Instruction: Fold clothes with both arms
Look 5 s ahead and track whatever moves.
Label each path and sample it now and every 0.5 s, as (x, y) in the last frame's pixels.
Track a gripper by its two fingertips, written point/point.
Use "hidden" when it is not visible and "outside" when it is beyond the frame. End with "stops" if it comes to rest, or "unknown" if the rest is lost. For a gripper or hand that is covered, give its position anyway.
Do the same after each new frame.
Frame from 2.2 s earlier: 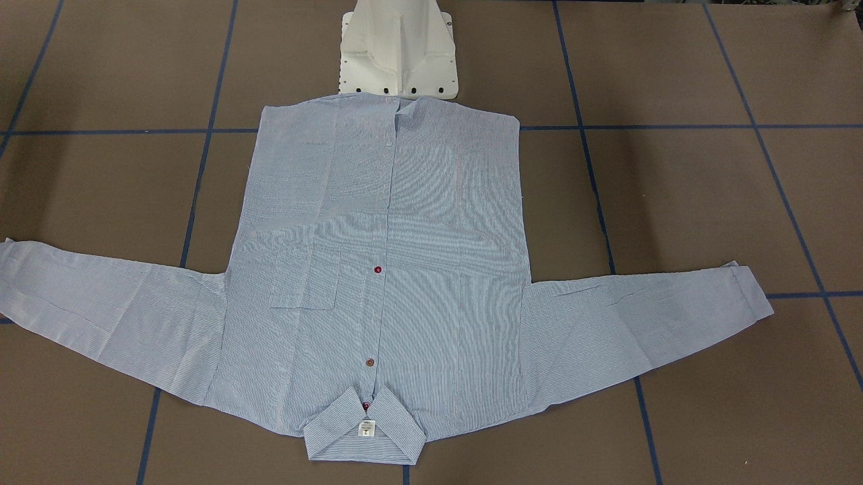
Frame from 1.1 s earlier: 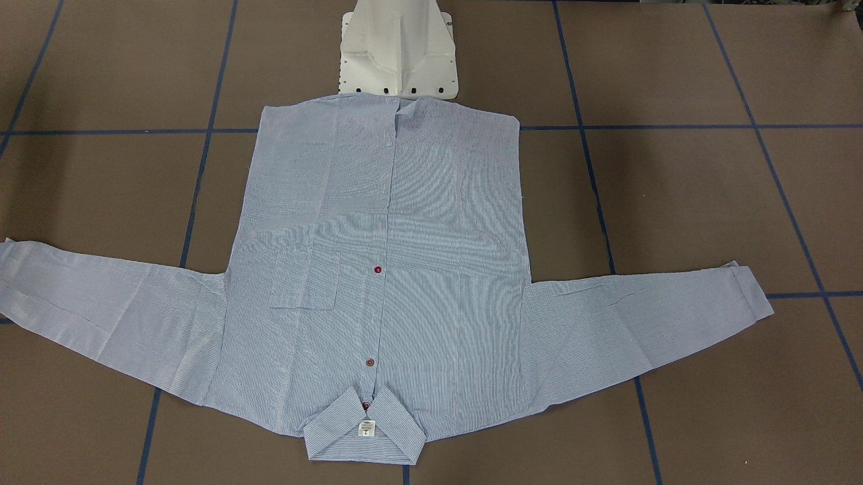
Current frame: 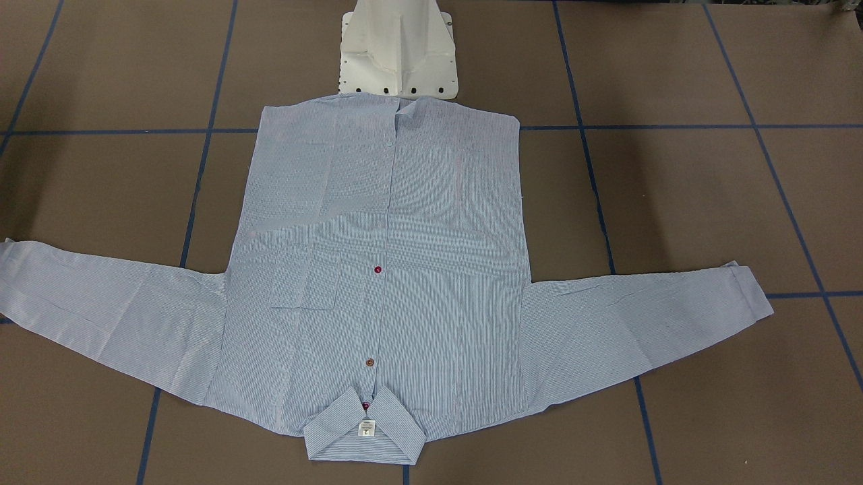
light blue striped shirt: (378, 284) (378, 284) (378, 284) (378, 284) (378, 284) (378, 284) (379, 284) (399, 283) (411, 282) stops
robot's right gripper: outside outside (12, 255)/outside (18, 253)/outside (12, 256)/outside (7, 256)/(7, 256) (40, 236)/(40, 236) (186, 233)/(185, 233) (363, 233)/(362, 233) (422, 255)/(422, 255) (473, 251)/(461, 259)

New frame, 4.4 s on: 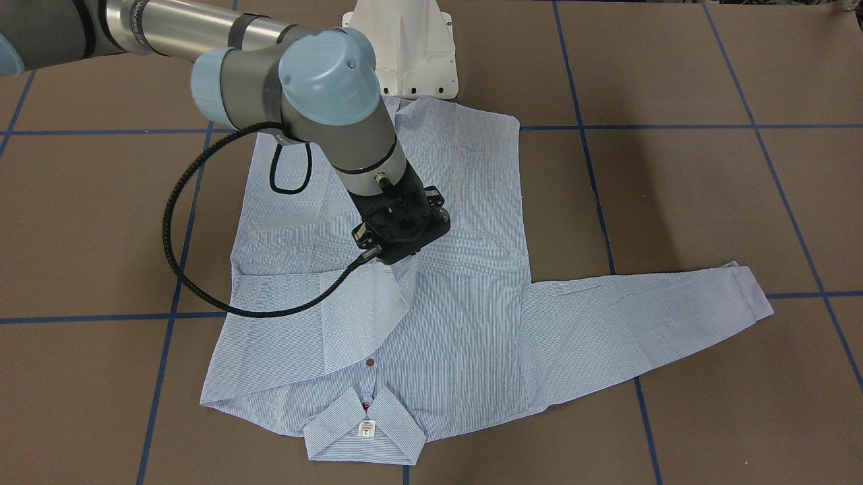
light blue striped shirt: (415, 282) (415, 282) (415, 282) (415, 282) (415, 282) (415, 282) (415, 282) (415, 282) (415, 282) (404, 280) (394, 279)
robot's left gripper: outside outside outside outside (811, 247)/(773, 252) (761, 261)/(730, 268) (759, 273)/(734, 279) (745, 278)/(743, 279) (734, 274)/(733, 274) (682, 282)/(682, 282) (601, 275)/(600, 275)
robot's right gripper: (414, 249)/(414, 250) (452, 255)/(446, 260) (510, 232)/(473, 259) (495, 223)/(446, 250) (409, 235)/(351, 255) (374, 241)/(314, 258) (372, 242)/(313, 259) (369, 243)/(310, 259) (356, 243)/(297, 259) (301, 232)/(242, 244) (237, 218)/(176, 221)

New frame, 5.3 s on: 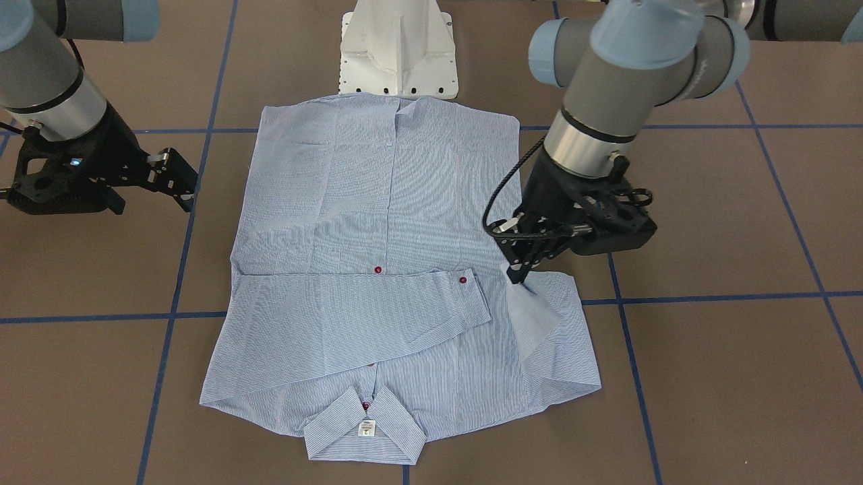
robot's left gripper: (517, 279)/(517, 279) (425, 274)/(425, 274) (387, 254)/(386, 254) (369, 250)/(369, 250) (338, 234)/(337, 234) (305, 208)/(296, 206) (321, 195)/(275, 184) (399, 185)/(350, 178) (457, 178)/(412, 173) (478, 166)/(434, 160) (487, 156)/(443, 148)
robot's right gripper: (189, 207)/(126, 210) (145, 208)/(80, 213) (139, 210)/(73, 214) (138, 212)/(73, 216) (141, 215)/(76, 218) (149, 211)/(86, 215) (149, 210)/(87, 214) (166, 187)/(108, 191) (235, 169)/(187, 171) (274, 143)/(229, 144) (289, 124)/(247, 123)

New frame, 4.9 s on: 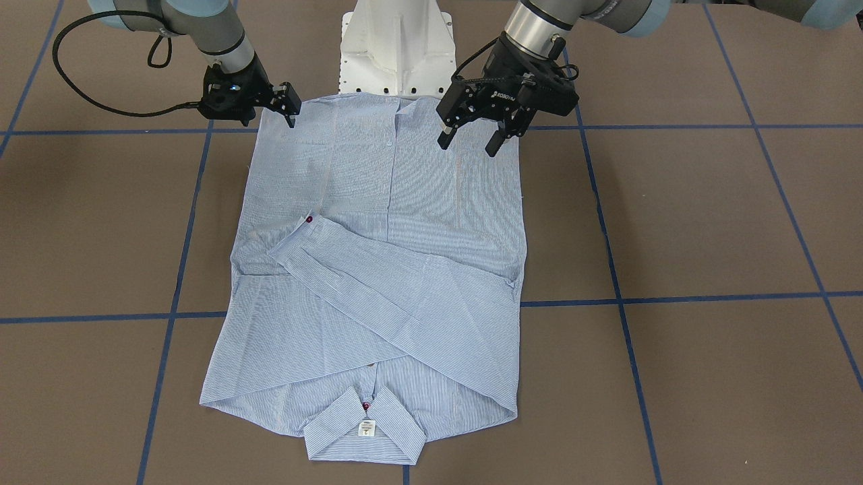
robot's left gripper: (486, 156)/(442, 148) (487, 156)/(443, 149) (487, 156)/(444, 149) (489, 156)/(445, 149) (489, 155)/(445, 149) (489, 155)/(445, 149) (489, 156)/(445, 149) (489, 156)/(445, 149) (490, 156)/(446, 149) (491, 157)/(447, 151) (504, 160)/(460, 159)
robot's right gripper: (292, 126)/(249, 125) (276, 115)/(236, 113) (280, 108)/(243, 106) (283, 108)/(253, 106) (282, 109)/(254, 108) (280, 111)/(257, 110) (281, 114)/(260, 112) (278, 113)/(258, 112) (275, 113)/(260, 112) (268, 112)/(267, 112) (269, 112)/(269, 112)

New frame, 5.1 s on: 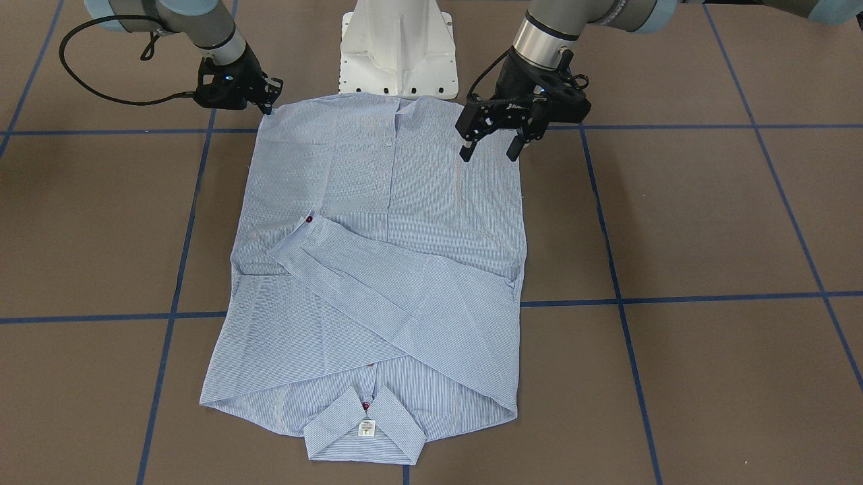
robot's left gripper: (509, 161)/(466, 160) (536, 143)/(496, 148) (531, 126)/(495, 135) (521, 120)/(491, 130) (522, 124)/(499, 132) (526, 127)/(505, 135) (525, 128)/(508, 134) (523, 127)/(508, 133) (516, 130)/(513, 131) (514, 129)/(514, 129) (522, 122)/(522, 122)

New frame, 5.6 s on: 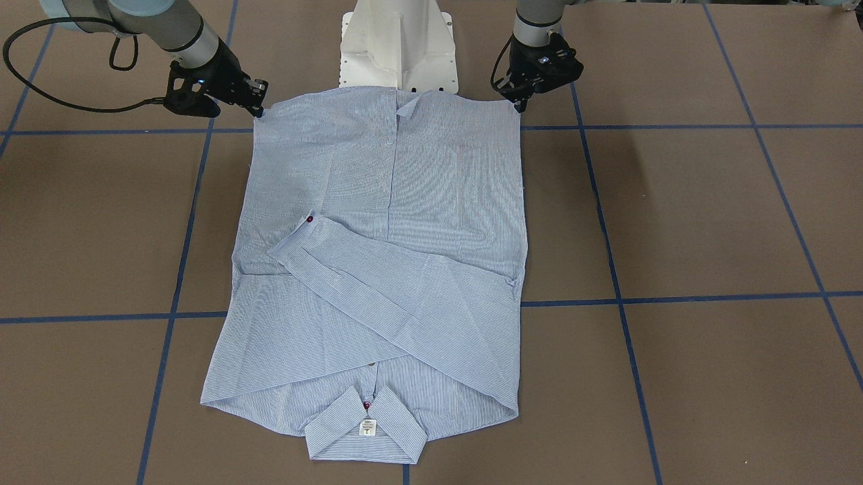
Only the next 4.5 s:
light blue striped shirt: (376, 267) (382, 248) (388, 230) (394, 212) (398, 199) (401, 195) (402, 208) (404, 222) (408, 241) (411, 256)
robot's left gripper: (519, 111)/(519, 111) (522, 76)/(522, 76) (506, 47)/(505, 47) (508, 29)/(507, 29) (500, 11)/(500, 11) (500, 17)/(500, 17) (518, 53)/(518, 53) (546, 87)/(546, 87) (546, 125)/(546, 125) (574, 169)/(574, 169)
robot's right gripper: (260, 114)/(260, 114) (249, 104)/(248, 104) (248, 86)/(248, 86) (245, 71)/(244, 71) (243, 53)/(243, 54) (237, 58)/(236, 58) (233, 93)/(232, 93) (232, 133)/(231, 133) (248, 183)/(247, 183) (246, 229)/(246, 229)

